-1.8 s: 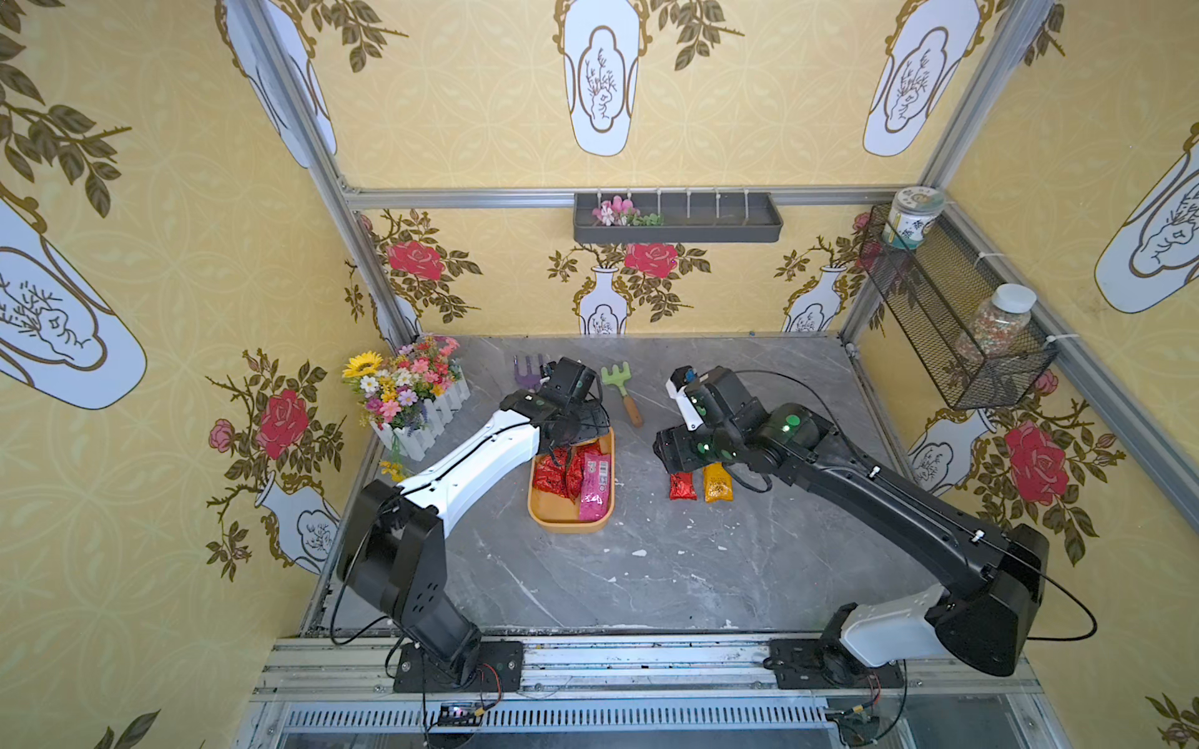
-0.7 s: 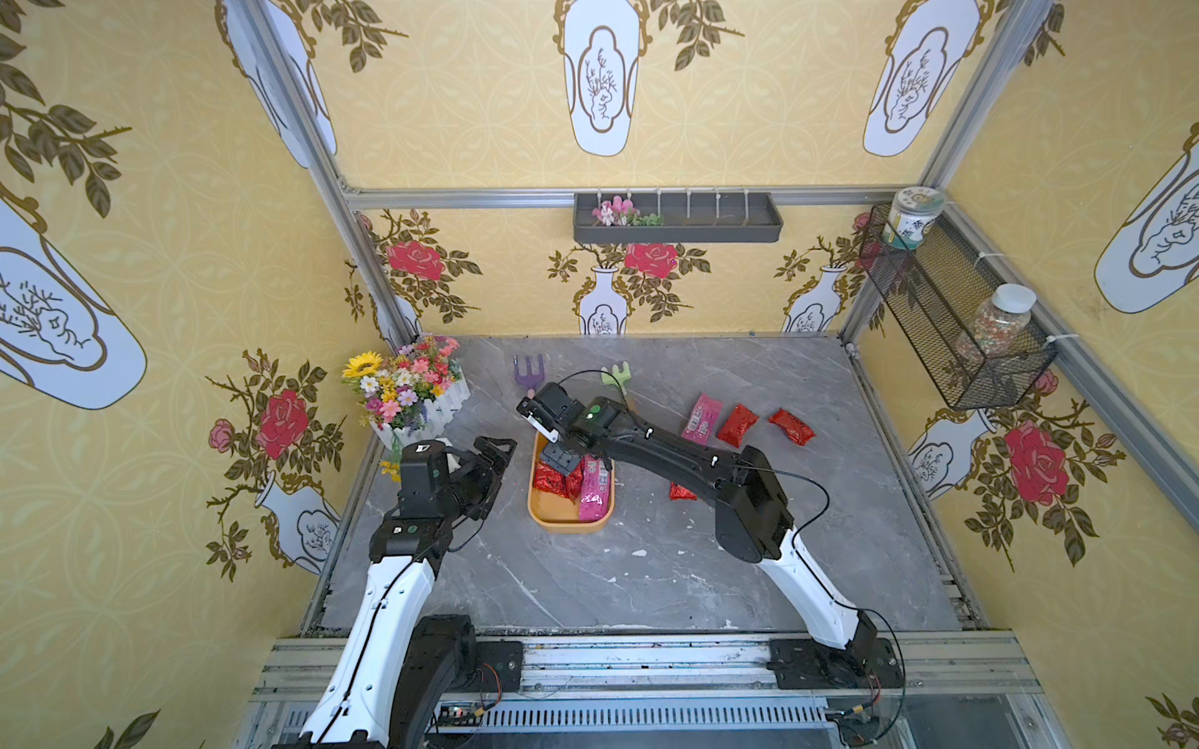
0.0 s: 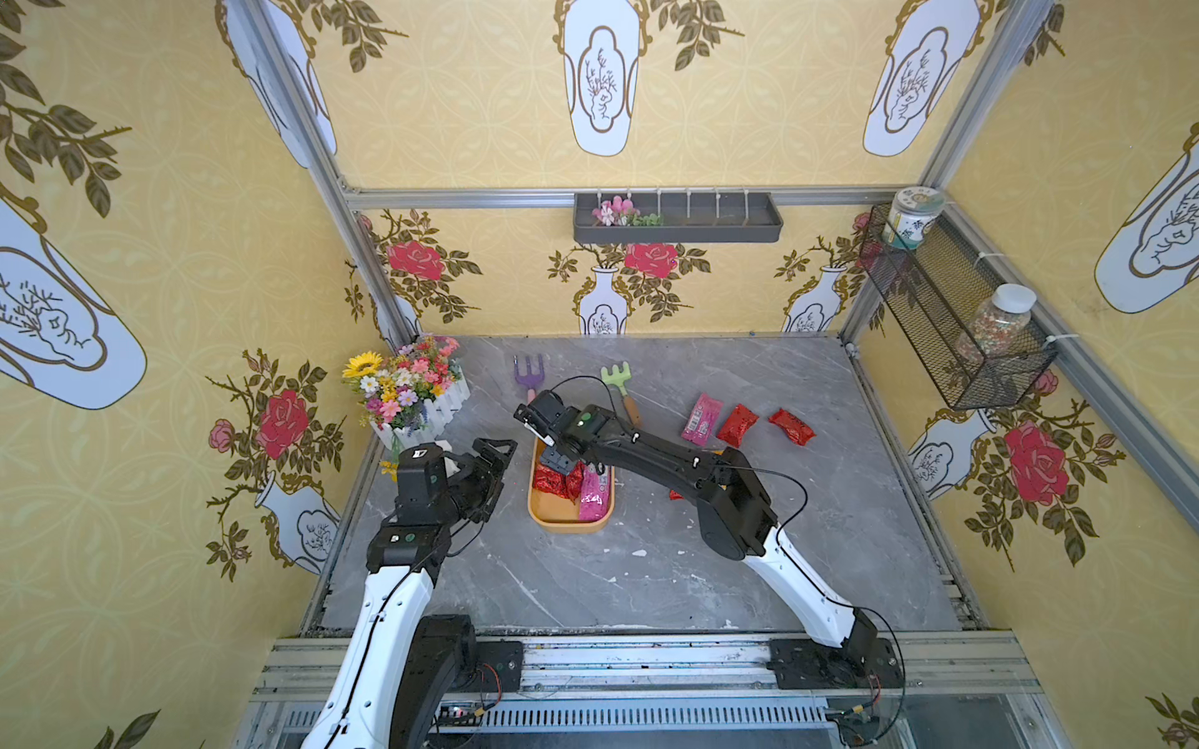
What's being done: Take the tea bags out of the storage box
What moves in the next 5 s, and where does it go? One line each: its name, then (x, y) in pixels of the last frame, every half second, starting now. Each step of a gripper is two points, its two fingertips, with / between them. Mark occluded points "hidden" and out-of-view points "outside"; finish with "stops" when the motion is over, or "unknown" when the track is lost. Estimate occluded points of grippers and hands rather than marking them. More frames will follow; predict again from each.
robot's left gripper: (501, 482)/(514, 443) (503, 485)/(516, 445) (504, 485)/(517, 445) (508, 482)/(522, 442) (579, 486)/(605, 454) (616, 472)/(644, 444) (614, 474)/(641, 447) (591, 462)/(628, 438) (557, 477)/(593, 463) (552, 481)/(580, 472) (557, 490)/(581, 482)
robot's right gripper: (558, 453)/(576, 423) (563, 445)/(578, 421) (562, 445)/(572, 429) (565, 427)/(578, 414) (673, 421)/(690, 415) (740, 453)/(758, 454) (743, 468)/(769, 473) (760, 451)/(793, 459) (651, 459)/(682, 447) (665, 481)/(698, 468) (676, 481)/(710, 468)

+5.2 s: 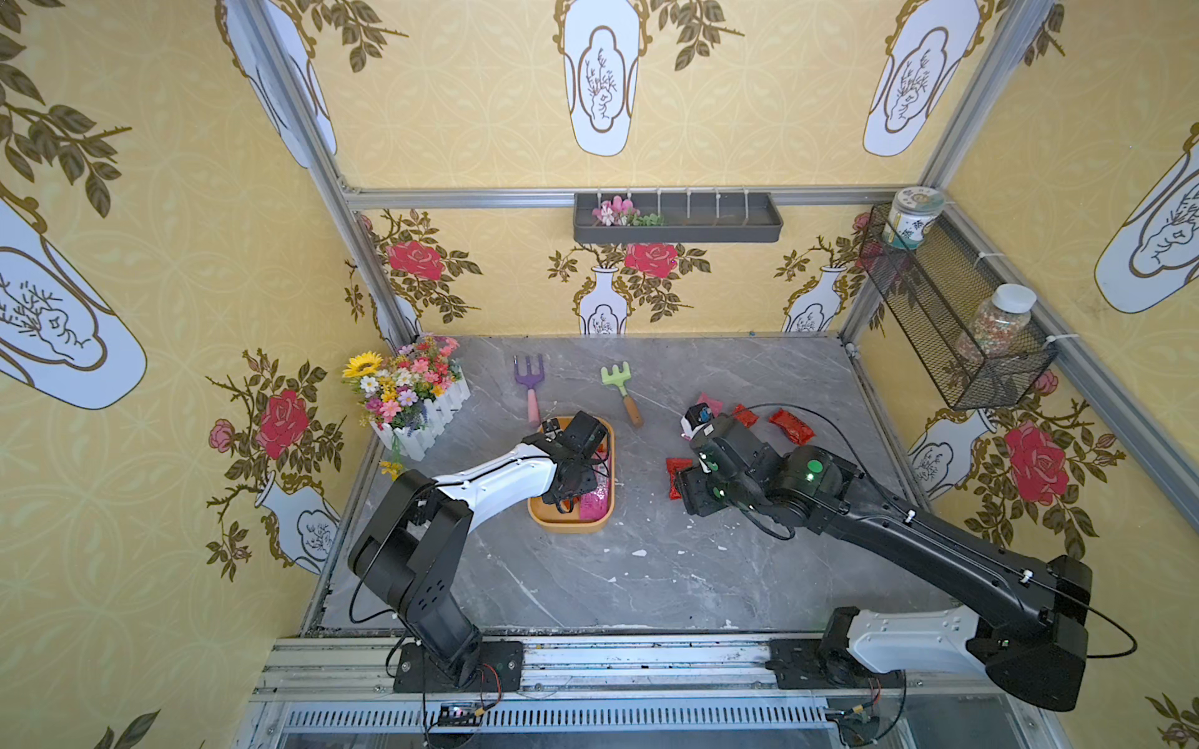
red tea bag: (570, 491) (568, 488) (566, 483) (652, 479) (688, 504) (697, 522) stops
robot's left gripper: (560, 489)/(583, 481) (568, 481)/(579, 477) (578, 465)/(588, 462) (654, 476)/(666, 473) (685, 516)/(697, 513) (675, 505)/(710, 497) (553, 491)/(584, 464) (501, 501)/(525, 462) (503, 515)/(525, 476) stops
robot's right gripper: (677, 483)/(710, 470) (680, 488)/(714, 474) (694, 480)/(728, 470) (746, 472)/(777, 481) (748, 473)/(779, 482) (738, 452)/(768, 460) (608, 466)/(640, 452) (550, 492)/(571, 464) (548, 501)/(564, 473) (542, 494)/(555, 471) (546, 488)/(556, 472)

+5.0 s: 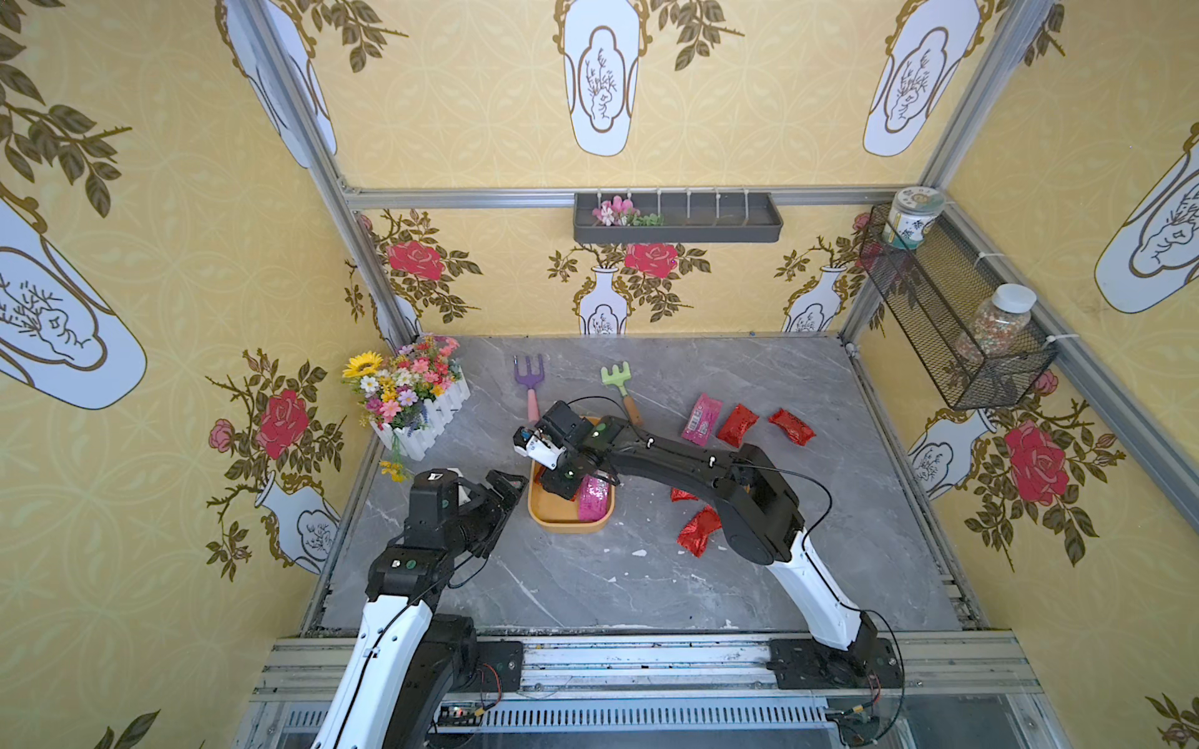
red tea bag: (553, 477) (593, 443) (634, 419) (661, 422) stops
pink tea bag: (594, 487) (594, 487) (594, 487) (594, 487) (594, 487) (594, 487) (594, 487) (592, 487) (590, 484) (590, 473) (611, 463)
robot's left gripper: (504, 519)/(526, 480) (506, 505)/(528, 467) (567, 507)/(601, 478) (558, 506)/(592, 477) (549, 491)/(590, 466) (561, 476)/(594, 465) (565, 493)/(602, 484) (569, 499)/(608, 492) (574, 490)/(602, 486) (573, 482)/(596, 479) (586, 458)/(608, 453)
robot's right gripper: (546, 488)/(556, 472) (550, 460)/(564, 446) (626, 405)/(644, 401) (649, 419)/(666, 419) (651, 417)/(679, 418) (654, 400)/(688, 398) (675, 439)/(710, 433) (679, 451)/(714, 447) (678, 452)/(713, 447) (676, 466)/(711, 462) (683, 470)/(717, 465)

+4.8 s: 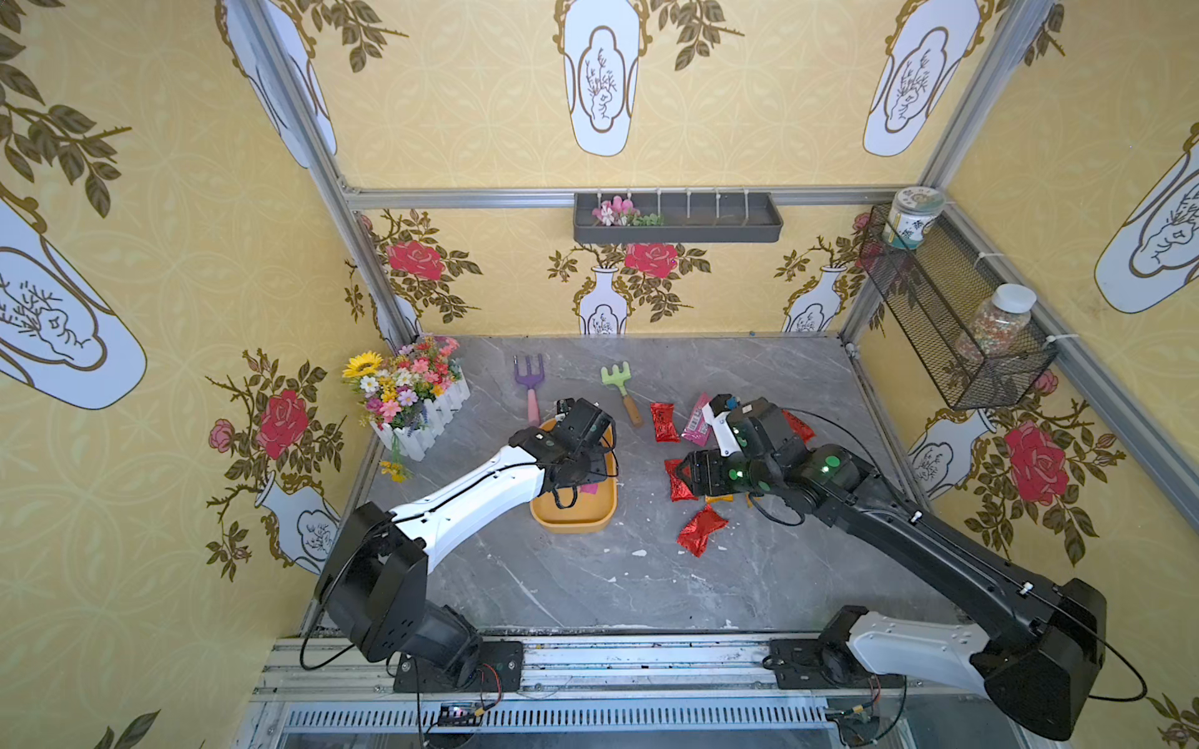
pink tea bag: (590, 464) (643, 461) (736, 513) (763, 527) stops
robot's left gripper: (576, 469)/(598, 465) (628, 468)/(650, 464) (719, 514)/(740, 511) (741, 519)/(764, 514) (683, 475)/(718, 466) (579, 457)/(618, 442) (571, 448)/(608, 439) (572, 453)/(605, 447) (576, 452)/(601, 447) (577, 453)/(598, 450) (576, 443)/(596, 439)
robot's right gripper: (677, 471)/(710, 467) (710, 475)/(745, 472) (764, 489)/(802, 492) (779, 500)/(819, 503) (741, 486)/(780, 488) (659, 487)/(694, 481) (654, 494)/(688, 486) (671, 500)/(706, 492) stops

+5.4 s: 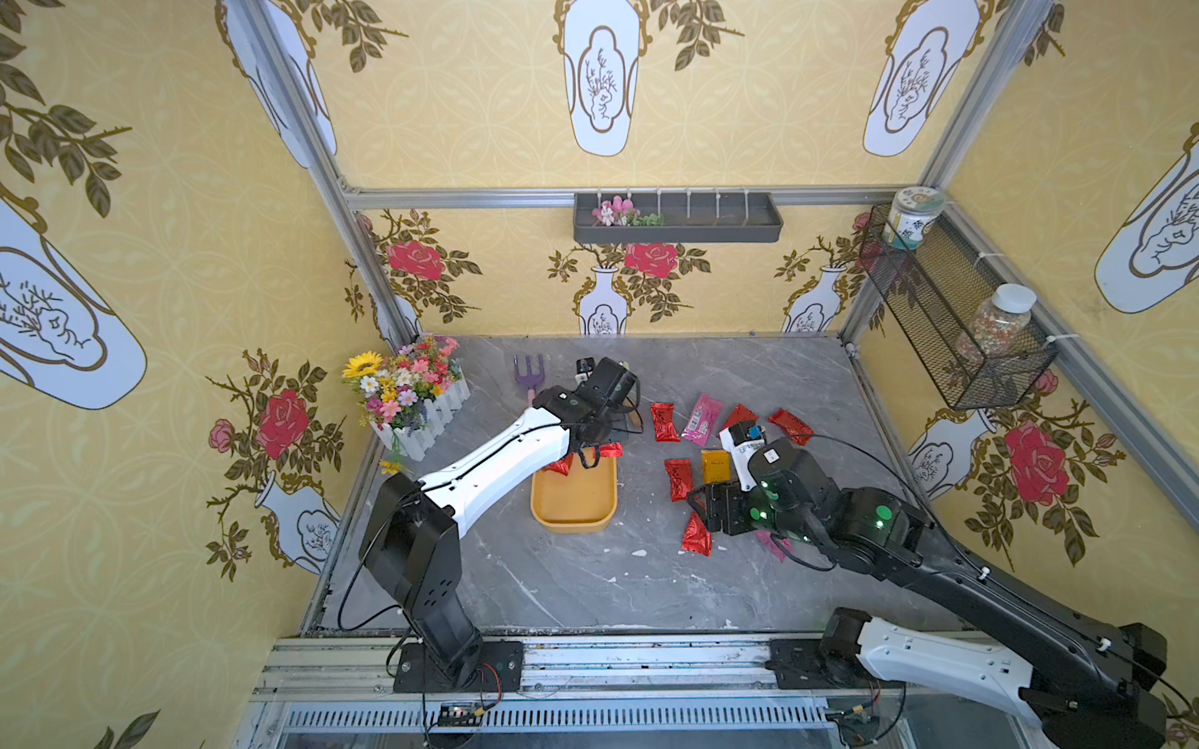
red tea bag: (605, 448) (660, 510) (676, 537) (669, 530) stops
red tea bag: (560, 453) (560, 453) (560, 453) (560, 453) (560, 453) (560, 453) (560, 453) (563, 454) (569, 456) (623, 445) (765, 452)
robot's left gripper: (593, 429)/(615, 425) (648, 495)/(672, 493) (656, 521)/(684, 519) (635, 494)/(678, 485) (521, 482)/(559, 453) (489, 498)/(520, 462) (490, 505)/(519, 470) (495, 511)/(523, 475) (497, 509)/(525, 474) (522, 489)/(550, 457) (572, 466)/(604, 439)
robot's right gripper: (688, 497)/(725, 490) (718, 509)/(755, 503) (728, 517)/(766, 511) (699, 493)/(739, 486) (605, 461)/(640, 456) (550, 445)/(584, 445) (549, 447)/(581, 447) (553, 454)/(582, 453) (560, 456)/(582, 454) (598, 433)/(620, 431) (763, 437)/(784, 445)

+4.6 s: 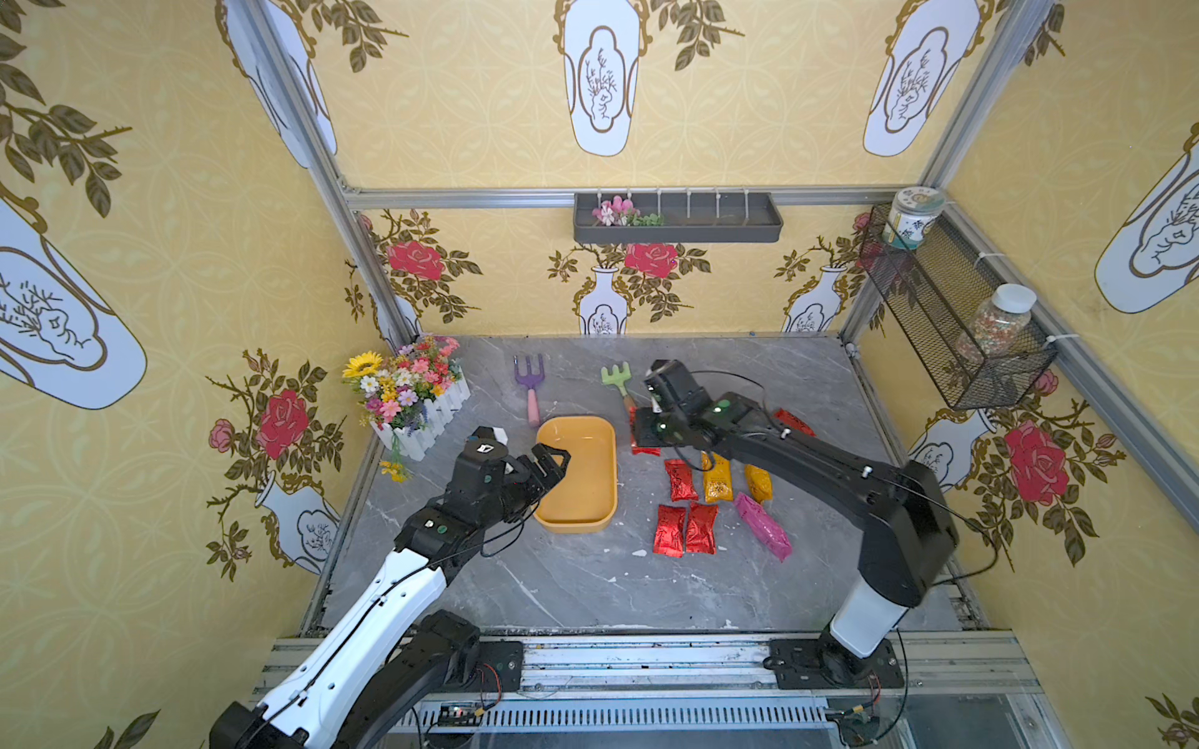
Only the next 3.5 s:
red tea bag: (643, 440) (777, 455) (783, 467) stops
robot's left gripper: (537, 485)/(568, 455) (574, 461)/(607, 435) (549, 458)/(581, 432) (522, 425)/(558, 398) (473, 426)/(516, 405) (447, 468)/(497, 450) (432, 469)/(480, 452) (427, 460)/(475, 443)
robot's right gripper: (633, 428)/(654, 428) (771, 440)/(792, 448) (777, 458)/(799, 465) (768, 431)/(813, 446) (730, 405)/(780, 406) (765, 425)/(816, 425) (774, 465)/(822, 468) (774, 452)/(821, 457)

